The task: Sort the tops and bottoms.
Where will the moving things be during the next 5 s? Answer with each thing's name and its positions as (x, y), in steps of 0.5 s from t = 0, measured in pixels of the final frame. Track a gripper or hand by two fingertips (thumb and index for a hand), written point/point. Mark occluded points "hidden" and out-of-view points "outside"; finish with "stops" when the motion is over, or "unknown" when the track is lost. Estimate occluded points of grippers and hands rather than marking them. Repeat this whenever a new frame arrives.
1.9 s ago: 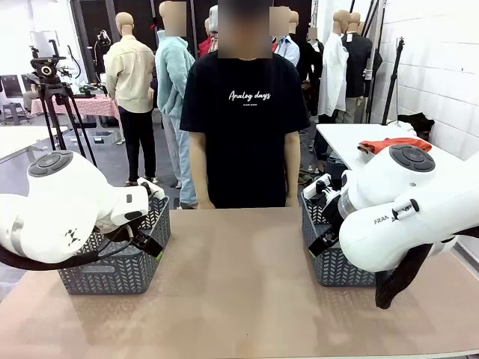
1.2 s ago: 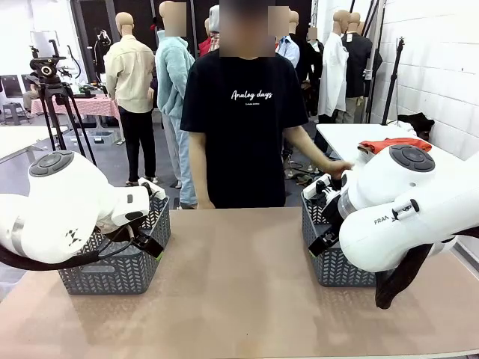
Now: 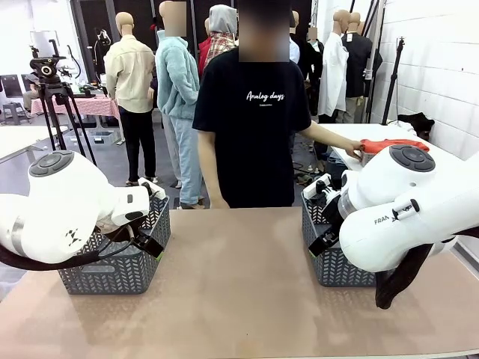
white plastic basket: (394, 157) (350, 146) (305, 144) (259, 154) (224, 169) (233, 204) (241, 232) (231, 225) (219, 204) (260, 143) (335, 131)
teal shirt: hidden hidden (301, 151) (250, 160) (212, 172) (223, 201) (236, 226) (231, 228) stops
khaki pants: (391, 152) (350, 140) (308, 138) (266, 149) (233, 168) (238, 213) (242, 251) (243, 253) stops
orange garment: (394, 147) (352, 133) (309, 130) (267, 142) (234, 161) (239, 211) (242, 253) stops
hand on the left: (229, 212)/(225, 222) (269, 166)/(274, 181) (275, 137)/(283, 154) (229, 132)/(230, 147) (198, 134)/(191, 147) (221, 162)/(213, 172) (243, 185)/(234, 193) (227, 175)/(219, 185) (206, 146)/(199, 161) (228, 118)/(234, 137) (246, 122)/(255, 137)
hand on the right: (364, 146)/(362, 159) (326, 129)/(330, 144) (298, 122)/(304, 137) (286, 126)/(288, 143) (276, 139)/(273, 156) (269, 181)/(262, 197) (264, 215)/(255, 230) (279, 217)/(267, 226) (264, 201)/(275, 215) (305, 150)/(301, 165) (346, 133)/(337, 149)
robot's left gripper: (159, 256)/(136, 241) (159, 256)/(136, 241) (159, 256)/(136, 241) (159, 255)/(136, 241) (153, 230)/(129, 216) (103, 184)/(78, 177) (107, 194)/(84, 185) (113, 201)/(91, 191) stops
robot's right gripper: (336, 237)/(313, 254) (336, 237)/(313, 254) (336, 237)/(313, 254) (338, 230)/(315, 247) (353, 186)/(327, 201) (362, 177)/(337, 188) (382, 180)/(356, 191) (397, 179)/(371, 189) stops

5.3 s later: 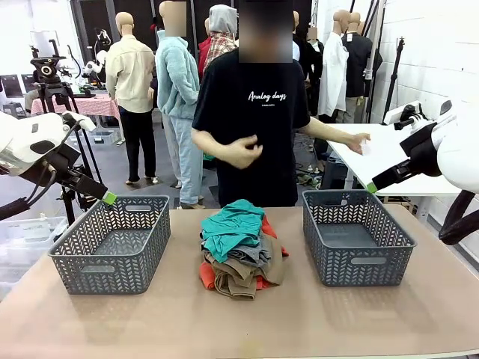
hand on the left: (256, 137)/(262, 147) (239, 187)/(234, 197) (216, 208)/(211, 218) (220, 208)/(215, 218) (220, 207)/(215, 217) (213, 207)/(209, 216) (210, 205)/(207, 213) outside outside outside outside
hand on the right: (370, 137)/(363, 153) (359, 146)/(353, 160) (343, 166)/(335, 175) (322, 192)/(320, 201) (306, 199)/(311, 208) (295, 205)/(299, 213) (290, 205)/(294, 213) outside outside outside outside
robot's left gripper: (112, 201)/(89, 190) (112, 201)/(89, 190) (112, 201)/(89, 190) (112, 201)/(89, 190) (112, 201)/(89, 190) (121, 202)/(99, 191) (172, 195)/(152, 183) (194, 197)/(174, 185) (181, 197)/(158, 187) (222, 204)/(202, 191) (240, 222)/(222, 208)

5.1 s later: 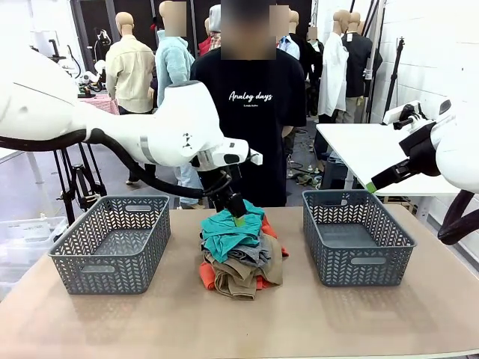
teal shirt: (232, 229) (232, 229) (232, 230) (232, 231) (232, 233) (232, 233) (232, 226) (232, 215) (233, 212) (235, 185) (237, 176)
robot's left gripper: (241, 225)/(223, 211) (250, 226)/(231, 212) (254, 225)/(233, 213) (256, 232)/(234, 219) (252, 235)/(235, 224) (245, 233)/(237, 228) (240, 212)/(239, 212) (230, 176)/(229, 176) (232, 185)/(231, 184) (229, 141)/(228, 140) (231, 136)/(231, 135)

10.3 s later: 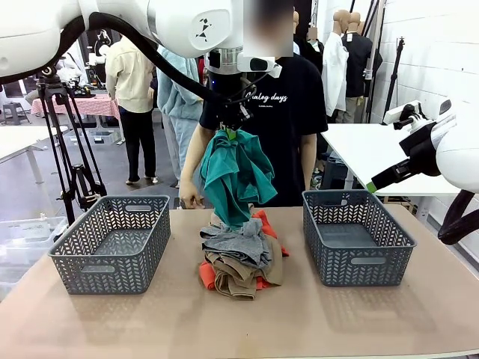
teal shirt: (237, 177) (237, 177) (237, 177) (237, 177) (237, 177) (223, 168) (170, 147) (150, 175) (130, 204) (114, 231) (117, 251)
hand on the left: (201, 204)/(189, 212) (172, 189)/(163, 198) (143, 174)/(136, 184) (133, 170)/(127, 181) (135, 174)/(130, 187) (131, 172)/(125, 186) (122, 169)/(117, 182) (156, 182)/(151, 193) (190, 195)/(186, 204) (218, 206)/(214, 213) (219, 207)/(215, 214)
robot's left gripper: (231, 136)/(231, 135) (231, 136)/(231, 135) (231, 136)/(231, 135) (231, 136)/(231, 135) (231, 136)/(231, 135) (219, 125)/(218, 124) (162, 104)/(161, 104) (104, 135)/(103, 134) (102, 188)/(101, 188) (103, 192)/(100, 192) (120, 181)/(104, 175)

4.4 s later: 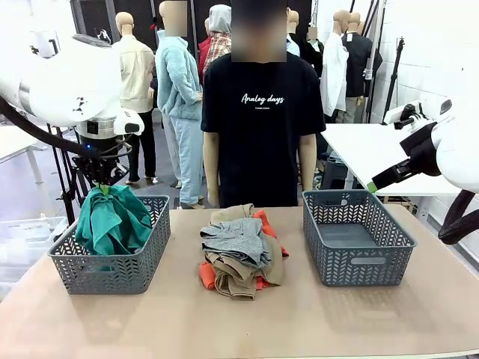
teal shirt: (114, 227) (117, 251) stops
hand on the left: (218, 205)/(214, 212) (219, 209)/(214, 217) (221, 198)/(218, 203) outside outside outside outside outside outside outside outside
robot's left gripper: (103, 193)/(102, 192) (113, 189)/(100, 184) (124, 186)/(97, 176) (125, 188)/(94, 176) (125, 188)/(94, 176) (127, 188)/(95, 177) (127, 192)/(92, 180) (110, 182)/(84, 166) (114, 195)/(90, 178) stops
robot's right gripper: (398, 178)/(371, 188) (398, 178)/(371, 188) (398, 178)/(371, 188) (398, 178)/(371, 188) (398, 178)/(371, 188) (398, 178)/(371, 188) (398, 178)/(371, 188) (398, 178)/(371, 188) (398, 178)/(371, 188) (356, 141)/(330, 154) (279, 185)/(260, 191)

